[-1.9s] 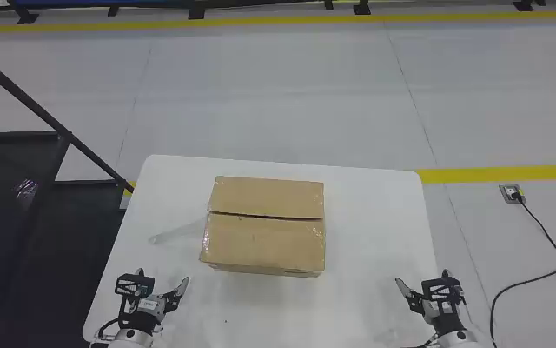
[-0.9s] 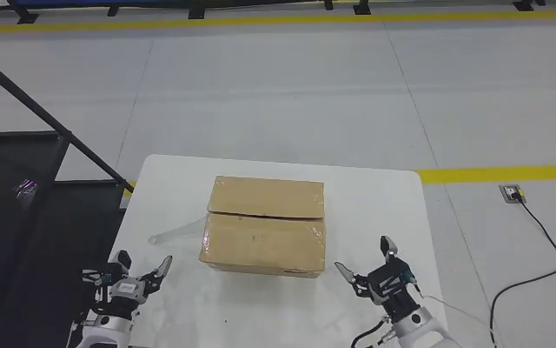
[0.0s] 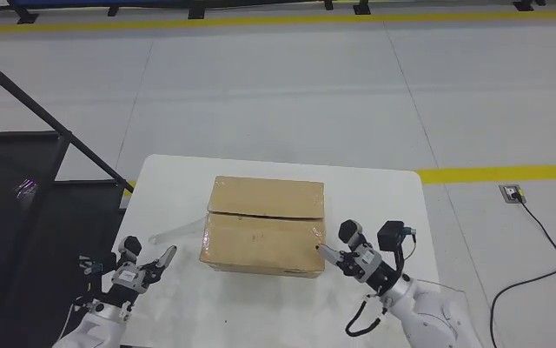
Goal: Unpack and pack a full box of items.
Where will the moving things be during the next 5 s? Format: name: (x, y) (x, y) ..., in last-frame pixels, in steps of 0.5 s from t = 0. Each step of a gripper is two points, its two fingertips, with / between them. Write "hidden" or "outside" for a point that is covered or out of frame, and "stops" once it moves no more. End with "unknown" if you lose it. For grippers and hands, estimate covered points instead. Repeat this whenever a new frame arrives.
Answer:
robot's left gripper: (130, 238)/(177, 249) (129, 234)/(174, 244) (128, 231)/(168, 237) (141, 227)/(179, 237) (172, 250)/(205, 283) (176, 255)/(208, 289) (176, 254)/(210, 289) (174, 257)/(209, 290) (171, 259)/(207, 290) (172, 259)/(208, 291) (150, 249)/(190, 273)
robot's right gripper: (316, 250)/(344, 224) (316, 237)/(337, 222) (320, 226)/(324, 218) (330, 284)/(311, 253) (297, 334)/(293, 295) (304, 253)/(294, 249) (302, 216)/(297, 233) (302, 175)/(303, 188) (290, 147)/(310, 162) (288, 143)/(304, 159) (239, 192)/(263, 202)

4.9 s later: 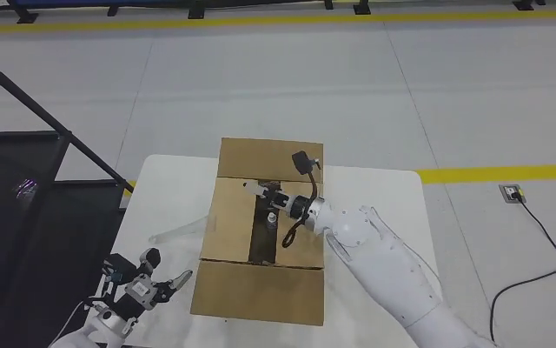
robot's left gripper: (153, 249)/(192, 275) (146, 252)/(186, 276) (156, 250)/(197, 282) (169, 232)/(215, 258) (159, 231)/(205, 255) (161, 240)/(205, 265) (178, 241)/(221, 272) (165, 229)/(212, 248) (122, 236)/(171, 244) (127, 235)/(173, 245) (123, 235)/(169, 242)
robot's right gripper: (245, 183)/(264, 194) (230, 194)/(256, 207) (229, 176)/(239, 197) (208, 184)/(212, 200) (224, 176)/(246, 184) (236, 190)/(258, 201) (224, 182)/(232, 199) (213, 189)/(218, 204) (234, 198)/(237, 198) (240, 202)/(245, 199) (234, 213)/(242, 201)

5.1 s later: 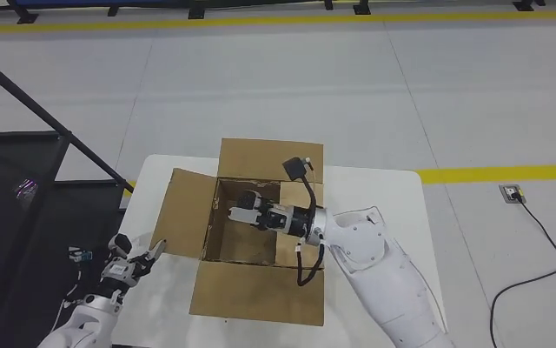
robot's left gripper: (120, 237)/(166, 242) (135, 247)/(178, 252) (123, 247)/(167, 251) (92, 237)/(140, 248) (116, 226)/(165, 259) (143, 222)/(189, 256) (143, 222)/(189, 256) (156, 221)/(198, 253) (202, 220)/(236, 247) (238, 227)/(273, 255) (253, 237)/(279, 246)
robot's right gripper: (231, 214)/(240, 201) (216, 227)/(230, 204) (208, 226)/(231, 201) (203, 221)/(230, 199) (203, 221)/(230, 199) (203, 221)/(230, 199) (203, 221)/(230, 199) (215, 213)/(239, 193) (296, 190)/(314, 172) (363, 184)/(375, 178) (363, 177)/(381, 174)

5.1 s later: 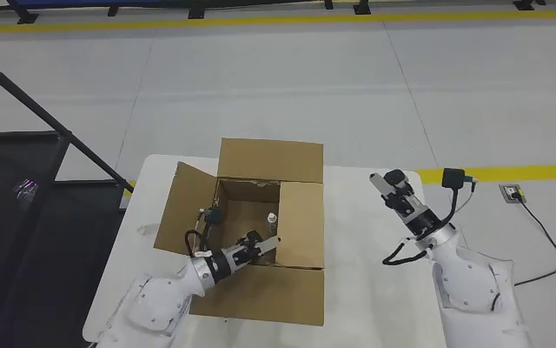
robot's left gripper: (258, 238)/(279, 240) (274, 242)/(289, 234) (280, 243)/(298, 238) (292, 229)/(306, 228) (329, 229)/(348, 225) (337, 231)/(363, 222) (333, 214)/(354, 208) (229, 188)/(226, 186) (153, 211)/(129, 208) (146, 214)/(119, 212) (146, 214)/(119, 212)
robot's right gripper: (371, 177)/(388, 174) (406, 179)/(416, 181) (404, 177)/(414, 180) (424, 177)/(432, 180) (456, 181)/(463, 186) (456, 182)/(461, 187) (429, 174)/(457, 168) (321, 201)/(362, 162) (256, 242)/(283, 196) (258, 240)/(284, 200) (263, 229)/(274, 212)

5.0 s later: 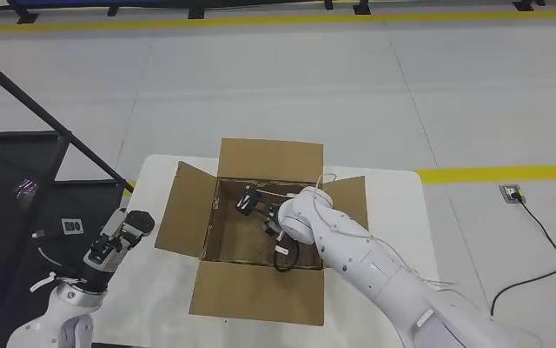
small clear bottle with white cap: (272, 221) (268, 198) (371, 182) (405, 213) (404, 223) (389, 226) (387, 225) hidden (388, 226) (388, 226) hidden
small metal can: hidden (293, 234) (293, 234) (293, 234) (293, 234) (293, 234) (293, 234) (293, 234) (293, 234) (293, 234) (294, 215)
robot's right gripper: (263, 229)/(274, 212) (262, 201)/(268, 192) (366, 167)/(378, 163) (399, 207)/(409, 205) (396, 218)/(406, 216) (380, 219)/(426, 210) (381, 196)/(435, 185) (291, 208)/(332, 164) (272, 248)/(301, 206) (281, 246)/(304, 218) (276, 221)/(284, 212)

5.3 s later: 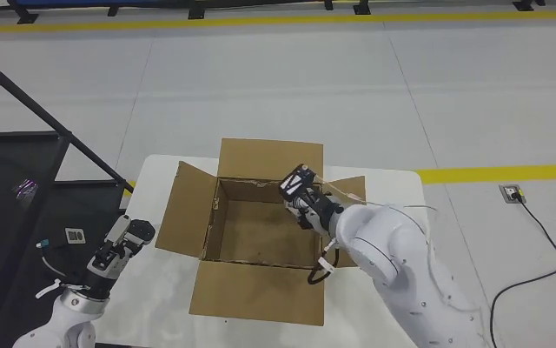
cardboard box: (263, 226) (263, 226) (263, 226) (263, 226) (263, 226) (263, 226) (263, 226) (258, 227) (254, 227) (250, 228) (246, 228)
small metal can: (295, 204) (373, 198) (396, 245) (395, 261) stops
robot's right gripper: (292, 207)/(303, 197) (375, 189)/(392, 185) (399, 250)/(413, 249) (391, 259)/(404, 259) (378, 260)/(412, 259) (401, 215)/(466, 218) (337, 213)/(385, 205) (316, 220)/(362, 207) (300, 224)/(346, 207) (359, 207)/(419, 204) (379, 251)/(436, 257)

